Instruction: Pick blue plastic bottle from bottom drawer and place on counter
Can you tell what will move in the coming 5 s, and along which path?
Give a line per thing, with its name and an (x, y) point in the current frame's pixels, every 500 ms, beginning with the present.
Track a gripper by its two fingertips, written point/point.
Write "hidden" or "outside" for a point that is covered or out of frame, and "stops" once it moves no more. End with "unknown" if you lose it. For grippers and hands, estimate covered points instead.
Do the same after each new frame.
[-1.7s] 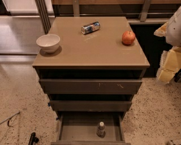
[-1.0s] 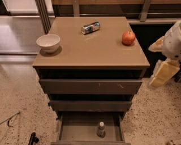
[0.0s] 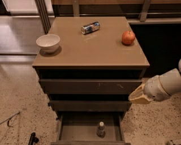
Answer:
robot gripper: (129, 97)/(130, 100) (126, 102)/(127, 104) (123, 106)/(124, 108) (121, 110)/(121, 112) (119, 113)/(119, 115) (117, 116)/(118, 118) (113, 120)/(114, 122) (110, 122)/(110, 125) (110, 123)/(110, 125) (109, 124)/(109, 127) (108, 122)/(109, 132)

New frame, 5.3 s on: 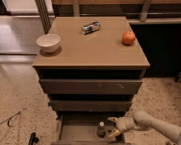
clear plastic bottle with white cap: (101, 129) (101, 129) (101, 129) (101, 130) (101, 130) (101, 130) (101, 130) (102, 130) (99, 131) (100, 127) (100, 123)
robot gripper: (107, 119)/(109, 136) (104, 119)/(105, 136) (101, 119)/(101, 135) (98, 120)/(99, 134) (98, 122)/(99, 133) (98, 122)/(99, 132) (98, 121)/(99, 131) (99, 120)/(100, 130) (96, 120)/(96, 132) (96, 116)/(97, 128) (97, 112)/(97, 124)

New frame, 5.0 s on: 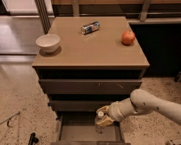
clear plastic bottle with white cap: (100, 123) (97, 113) (96, 99) (95, 95) (94, 81) (93, 71) (93, 70) (94, 57) (94, 45) (94, 40) (95, 39)
robot gripper: (97, 112)/(97, 124) (93, 101)/(93, 114) (91, 85)/(90, 99) (90, 80)/(89, 94) (90, 65)/(88, 79) (90, 54)/(87, 69) (89, 53)/(87, 68) (91, 38)/(88, 52) (91, 26)/(87, 38) (91, 23)/(88, 33) (92, 22)/(89, 32)

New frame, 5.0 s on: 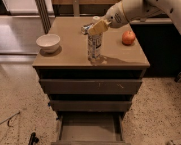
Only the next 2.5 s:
clear plastic bottle with white cap: (95, 39) (96, 40) (95, 41) (95, 41) (95, 41) (94, 42)

